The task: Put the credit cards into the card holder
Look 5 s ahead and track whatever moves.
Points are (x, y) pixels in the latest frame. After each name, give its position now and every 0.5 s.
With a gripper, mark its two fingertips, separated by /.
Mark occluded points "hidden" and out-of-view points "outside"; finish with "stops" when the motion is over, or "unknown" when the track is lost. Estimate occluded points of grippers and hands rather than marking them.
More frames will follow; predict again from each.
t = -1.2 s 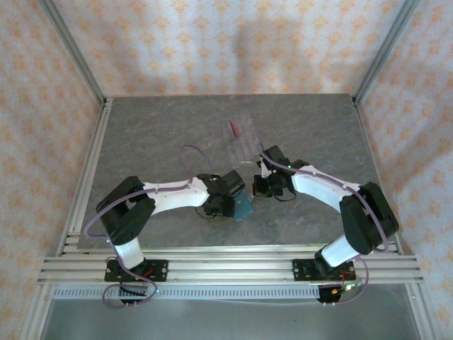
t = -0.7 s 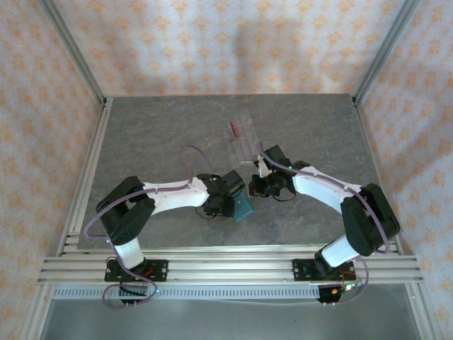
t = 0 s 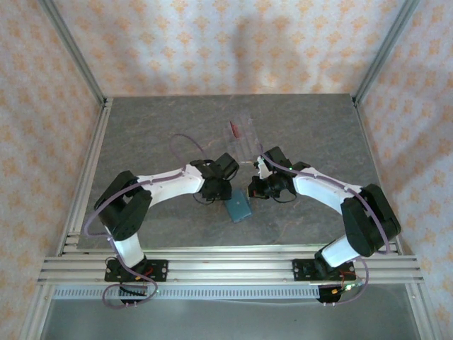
robot's left gripper: (217, 195)/(226, 195) (221, 198)/(229, 198) (222, 198)/(231, 198) (223, 198)/(231, 198) (223, 198)/(232, 198) (223, 198)/(232, 198) (222, 198)/(230, 198) (215, 186)/(224, 185) (195, 186)/(205, 184) (187, 188)/(202, 185) (144, 161)/(172, 153)
robot's right gripper: (250, 195)/(250, 195) (247, 194)/(247, 194) (243, 202)/(243, 202) (241, 207)/(241, 207) (240, 207)/(240, 207) (239, 208)/(239, 208) (239, 209)/(239, 209) (237, 207)/(237, 207) (235, 205)/(238, 205) (236, 194)/(244, 194) (262, 156)/(288, 158)

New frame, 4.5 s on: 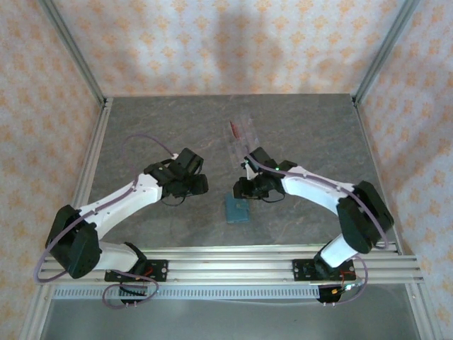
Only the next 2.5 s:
robot's left gripper: (188, 188)/(203, 186) (145, 161)/(173, 153) (107, 176)/(132, 162) (118, 169)/(143, 162) (129, 162)/(154, 156) (131, 161)/(156, 157)
robot's right gripper: (236, 195)/(244, 195) (261, 156)/(287, 158) (303, 163)/(328, 170) (312, 157)/(337, 165) (306, 157)/(331, 163) (305, 155)/(329, 160)

